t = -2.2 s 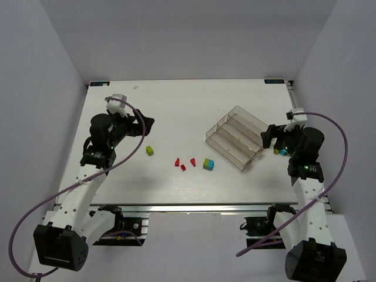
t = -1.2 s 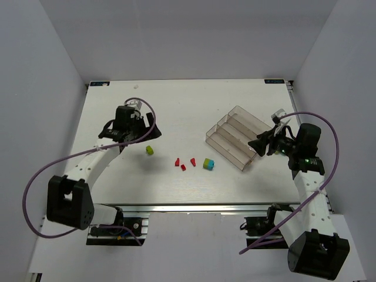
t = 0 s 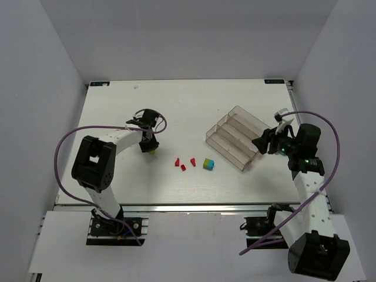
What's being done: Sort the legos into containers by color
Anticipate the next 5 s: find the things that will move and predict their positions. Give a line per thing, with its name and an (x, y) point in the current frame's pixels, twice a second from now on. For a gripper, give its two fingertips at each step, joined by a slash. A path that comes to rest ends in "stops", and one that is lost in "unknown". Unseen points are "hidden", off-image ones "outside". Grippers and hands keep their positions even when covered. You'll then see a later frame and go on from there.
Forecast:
lime green brick: (151, 150) (195, 136) (223, 138) (233, 147) (234, 149) hidden hidden hidden hidden hidden hidden
robot's left gripper: (149, 150)/(153, 149) (205, 119)/(209, 119) (221, 135)/(228, 135) (224, 129)/(224, 129) (160, 134)/(178, 138) (143, 136)/(163, 139) (143, 135)/(162, 138) (143, 135)/(162, 138) (143, 135)/(162, 138) (146, 136)/(165, 139) (174, 146)/(189, 149)
robot's right gripper: (252, 140)/(261, 136) (253, 139)/(261, 136) (254, 139)/(261, 136) (245, 150)/(253, 140) (223, 177)/(222, 160) (211, 173)/(212, 158) (210, 174)/(214, 158) (208, 171)/(213, 158) (208, 169)/(212, 158) (208, 167)/(210, 161) (206, 164)/(206, 156)

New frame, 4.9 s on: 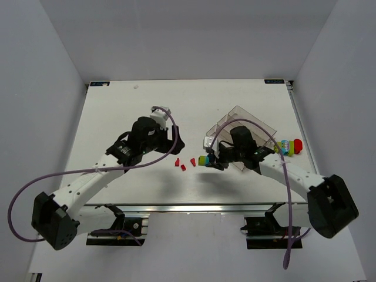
lime green square brick: (202, 160) (204, 157) (206, 153) (206, 152) (205, 151) (205, 151) (205, 151) (205, 151) (203, 148) (204, 143) (216, 143)
cyan square brick: (207, 161) (210, 157) (211, 153) (211, 152) (211, 151) (210, 151) (210, 152) (211, 151) (212, 148) (222, 139) (242, 129)
robot's left gripper: (167, 140)/(184, 144) (186, 147)/(199, 146) (194, 150)/(205, 147) (199, 152)/(206, 150) (201, 153)/(208, 151) (203, 153)/(207, 152) (203, 154)/(207, 152) (203, 154)/(207, 152) (199, 151)/(203, 149) (202, 142)/(206, 140) (215, 145)/(220, 144)
robot's right gripper: (205, 165)/(206, 158) (208, 161)/(208, 154) (209, 158)/(210, 150) (209, 156)/(210, 149) (208, 155)/(210, 148) (208, 155)/(209, 148) (208, 156)/(210, 149) (209, 155)/(210, 148) (211, 151)/(213, 144) (221, 140)/(224, 133) (240, 129)/(246, 124)

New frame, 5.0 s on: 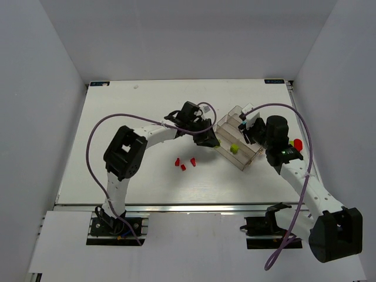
lime green square brick: (216, 143) (220, 139) (221, 137) (229, 151) stops
cyan square brick: (242, 129) (242, 130) (241, 130) hidden hidden (245, 138) stops
robot's left gripper: (214, 146)/(219, 144) (217, 143)/(222, 142) (219, 139)/(225, 138) (219, 134)/(230, 132) (193, 130)/(208, 135) (169, 149)/(183, 153) (160, 145)/(175, 150) (157, 141)/(173, 146) (157, 142)/(173, 147) (157, 144)/(173, 149) (158, 145)/(174, 150)
robot's right gripper: (239, 129)/(245, 124) (240, 130)/(245, 125) (240, 131)/(245, 126) (238, 137)/(244, 133) (239, 140)/(246, 136) (246, 132)/(250, 130) (275, 135)/(293, 132) (284, 149)/(290, 138) (292, 150)/(295, 134) (293, 152)/(296, 136) (298, 151)/(300, 135)

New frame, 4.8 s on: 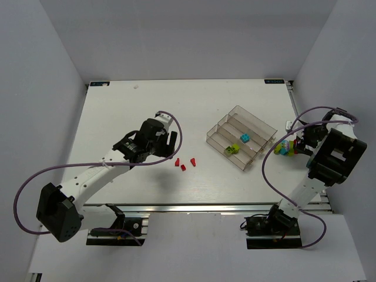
red rounded brick: (298, 146) (298, 146) (298, 146) hidden hidden hidden hidden (267, 144) (260, 143) (249, 142) (238, 141)
long lime green brick: (291, 148) (291, 148) (291, 148) (291, 148) (291, 148) (294, 147) (292, 145) (273, 144) (254, 145) (243, 145) (232, 145)
cyan printed rounded brick: (285, 147) (285, 147) (285, 147) (285, 147) (284, 148) (287, 146) (285, 143) (266, 144) (247, 144) (236, 144) (225, 143)
small lime green brick: (277, 147) (277, 147) (277, 147) (277, 147) (277, 148) (280, 146) (277, 143) (257, 144) (238, 144) (227, 142) (215, 141)
robot's left gripper: (158, 145)/(173, 150) (158, 146)/(173, 151) (157, 146)/(173, 151) (157, 147)/(172, 151) (157, 147)/(173, 152) (158, 147)/(173, 152) (169, 148)/(184, 153) (192, 140)/(204, 142) (207, 135)/(216, 135) (217, 137)/(226, 135) (221, 138)/(231, 136)
robot's right gripper: (297, 152)/(299, 136) (298, 153)/(300, 138) (298, 153)/(299, 137) (295, 153)/(296, 138) (296, 153)/(296, 141) (297, 153)/(299, 141) (298, 150)/(301, 136) (275, 147)/(280, 131) (251, 151)/(257, 135) (240, 148)/(247, 133) (230, 149)/(237, 134)

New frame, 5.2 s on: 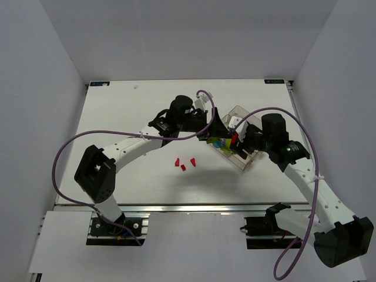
red rounded brick: (235, 141) (234, 139) (233, 139) (233, 138) (233, 140) (237, 137) (247, 123) (256, 120) (256, 124) (254, 127) (254, 127)
long lime green brick: (229, 145) (228, 142) (227, 142) (227, 141) (225, 139) (218, 134) (200, 129) (189, 133) (186, 135) (187, 134) (195, 134)
cyan printed rounded brick: (222, 142) (221, 138) (221, 137) (220, 137) (219, 135) (212, 132) (195, 127) hidden hidden hidden (191, 132)
robot's left gripper: (221, 139)/(232, 136) (218, 144)/(229, 142) (221, 145)/(228, 143) (223, 143)/(227, 142) (221, 141)/(225, 140) (212, 136)/(217, 135) (195, 129)/(201, 130) (184, 134)/(190, 135) (181, 136)/(188, 137) (182, 135)/(188, 136) (191, 135)/(196, 137)
robot's right gripper: (229, 148)/(236, 133) (229, 146)/(236, 132) (228, 147)/(235, 133) (229, 146)/(235, 132) (229, 145)/(235, 130) (235, 143)/(243, 129) (244, 127)/(256, 118) (249, 118)/(263, 120) (250, 122)/(263, 126) (249, 120)/(264, 125) (242, 125)/(248, 122)

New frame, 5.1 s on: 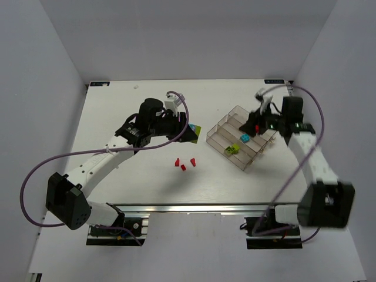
long lime green brick: (196, 134) (208, 141) (210, 139) (213, 137) (215, 136) (215, 136) (215, 134) (217, 134) (219, 136) (221, 135) (225, 128)
cyan printed rounded brick: (191, 132) (201, 136) (204, 135) (206, 133) (207, 132) (208, 132) (208, 131) (210, 131) (212, 134) (211, 133) (204, 130)
small lime green brick: hidden hidden hidden hidden hidden hidden hidden hidden (203, 134) (202, 133) (196, 131)
robot's left gripper: (192, 136)/(197, 137) (206, 142)/(208, 145) (209, 139)/(210, 143) (212, 138)/(213, 141) (213, 137)/(214, 140) (214, 137)/(215, 140) (214, 135)/(215, 140) (213, 135)/(215, 141) (212, 133)/(213, 136) (213, 132)/(214, 135) (203, 128)/(206, 131)
robot's right gripper: (239, 128)/(246, 122) (224, 134)/(225, 122) (222, 128)/(222, 122) (217, 133)/(217, 125) (215, 134)/(215, 127) (214, 133)/(214, 129) (214, 132)/(214, 128) (216, 130)/(216, 127) (218, 133)/(218, 130) (220, 133)/(220, 130) (225, 131)/(225, 128)

